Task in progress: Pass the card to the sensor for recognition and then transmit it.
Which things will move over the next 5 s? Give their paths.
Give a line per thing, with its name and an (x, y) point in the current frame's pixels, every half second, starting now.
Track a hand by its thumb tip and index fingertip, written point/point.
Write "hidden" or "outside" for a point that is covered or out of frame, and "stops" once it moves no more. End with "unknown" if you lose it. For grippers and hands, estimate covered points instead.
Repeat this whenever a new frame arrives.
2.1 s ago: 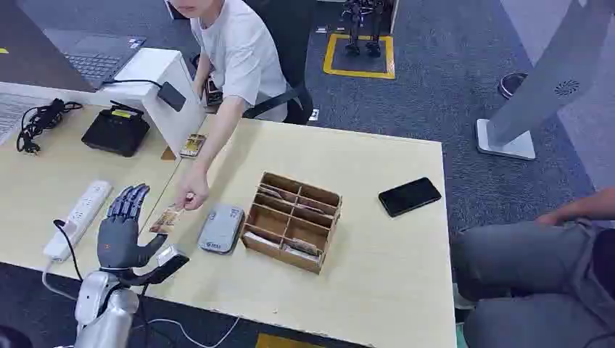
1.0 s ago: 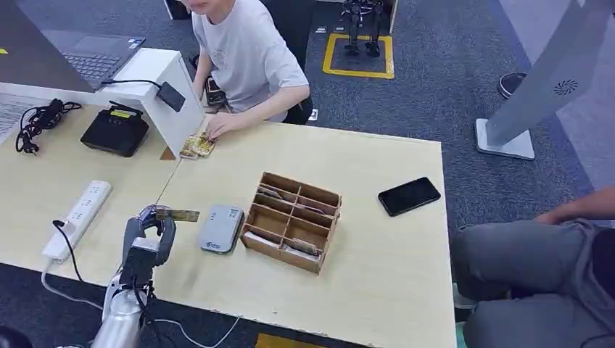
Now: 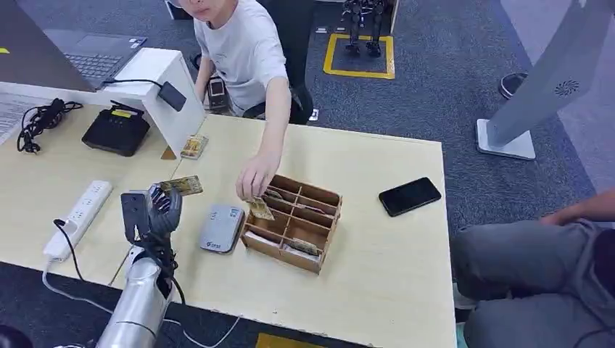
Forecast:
yellow printed card: (181, 186) (209, 193) (215, 200) (222, 207) (218, 203) (212, 196) (204, 189) (210, 218) (219, 243) (236, 254) (238, 249)
yellow printed card: (258, 207) (261, 236) (261, 240) (261, 244) (263, 249) (266, 254) (266, 256) (266, 256) (266, 256) (268, 255) (270, 249)
five-fingered robot hand: (174, 191)/(163, 188) (203, 197)/(193, 191) (209, 204)/(199, 197) (215, 210)/(205, 202) (211, 205)/(201, 196) (204, 197)/(195, 187) (194, 190)/(185, 179) (200, 218)/(195, 206) (209, 242)/(207, 229) (225, 251)/(224, 238) (227, 247)/(226, 234)
human hand (white shirt) on the right: (243, 195)/(248, 200) (235, 227)/(242, 234) (248, 203)/(256, 210) (260, 179)/(269, 186) (264, 171)/(274, 181) (267, 167)/(276, 181) stops
human hand (white shirt) on the left: (204, 101)/(199, 107) (203, 100)/(198, 106) (203, 100)/(199, 106) (204, 99)/(200, 106) (208, 101)/(203, 108) (214, 104)/(207, 111) (225, 111)/(219, 116) (228, 109)/(222, 116) (231, 107)/(225, 115) (231, 107)/(226, 114) (227, 112)/(221, 118)

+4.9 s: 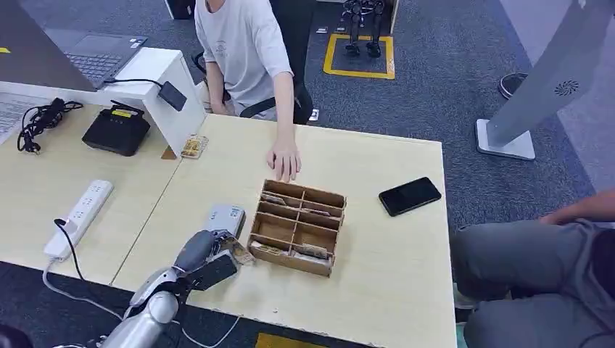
yellow printed card: (238, 251) (235, 241) (219, 226) (214, 222) (213, 221) (212, 219) (206, 220) (208, 222) (217, 223) (222, 226) (222, 226)
five-fingered robot hand: (228, 249)/(227, 236) (225, 240)/(223, 228) (209, 225)/(206, 212) (205, 220)/(201, 208) (203, 220)/(200, 206) (202, 219)/(199, 206) (195, 219)/(191, 207) (197, 221)/(194, 209) (208, 223)/(204, 211) (213, 226)/(209, 213) (213, 226)/(209, 213)
human hand (white shirt) on the right: (269, 166)/(278, 180) (271, 174)/(281, 184) (269, 184)/(279, 192) stops

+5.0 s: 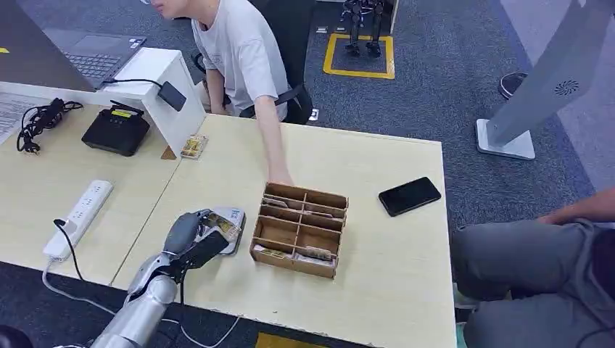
yellow printed card: (222, 226) (226, 221) (216, 175) (207, 129) (201, 92) (222, 109) hidden (203, 85) (203, 74) (204, 58) (209, 75)
five-fingered robot hand: (213, 226)/(209, 213) (217, 220)/(211, 211) (207, 176)/(200, 166) (197, 131)/(188, 121) (190, 95)/(182, 86) (216, 118)/(193, 71) (236, 161)/(211, 102) (283, 248)/(274, 175) (304, 298)/(304, 230) (303, 317)/(306, 270) (301, 295)/(311, 251)
human hand (white shirt) on the right: (269, 186)/(279, 195) (269, 186)/(279, 195) (247, 152)/(251, 160) (226, 117)/(224, 126) (209, 88)/(203, 98) (227, 104)/(223, 113) (216, 117)/(211, 126) (211, 92)/(208, 101) (210, 69)/(206, 77) (209, 53)/(203, 60) (214, 72)/(209, 79)
seated bystander's hand: (537, 220)/(541, 226) (536, 220)/(540, 226) (562, 238)/(558, 248) (588, 256)/(575, 270) (608, 270)/(589, 286) (552, 228)/(552, 236) (543, 220)/(546, 226) stops

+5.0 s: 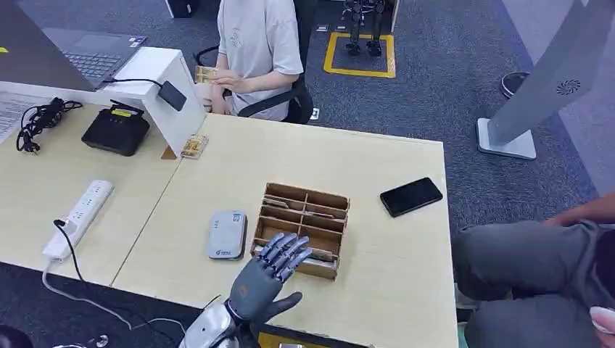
yellow printed card: (209, 75) (220, 121) (205, 145) (193, 145) stops
yellow printed card: hidden (274, 255) (274, 255) (274, 255) (274, 255) (274, 255) (273, 254) (271, 254) (268, 254) (254, 242) (246, 234)
five-fingered robot hand: (301, 295)/(311, 251) (289, 282)/(293, 233) (279, 281)/(284, 232) (277, 280)/(281, 231) (276, 279)/(280, 230) (273, 278)/(278, 229) (270, 271)/(274, 234) (266, 260)/(269, 243) (261, 254)/(263, 245) (247, 241)/(250, 227) (238, 234)/(244, 216)
human hand (white shirt) on the right: (214, 72)/(209, 79) (223, 115)/(227, 121) (204, 133)/(212, 144) (198, 133)/(199, 142) (197, 133)/(199, 144) stops

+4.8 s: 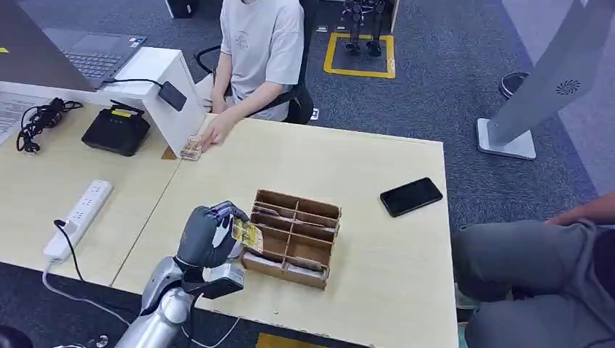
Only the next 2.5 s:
yellow printed card: (246, 234) (245, 236) (228, 175) (190, 124) (181, 118) (185, 119)
five-fingered robot hand: (239, 234)/(244, 216) (236, 235)/(243, 216) (217, 172)/(228, 161) (178, 121)/(184, 111) (164, 111)/(167, 102) (165, 114)/(169, 105)
human hand (white shirt) on the right: (199, 135)/(200, 149) (199, 136)/(199, 147) (213, 123)/(214, 136) (221, 104)/(217, 122) (199, 117)/(200, 129) (199, 125)/(200, 132)

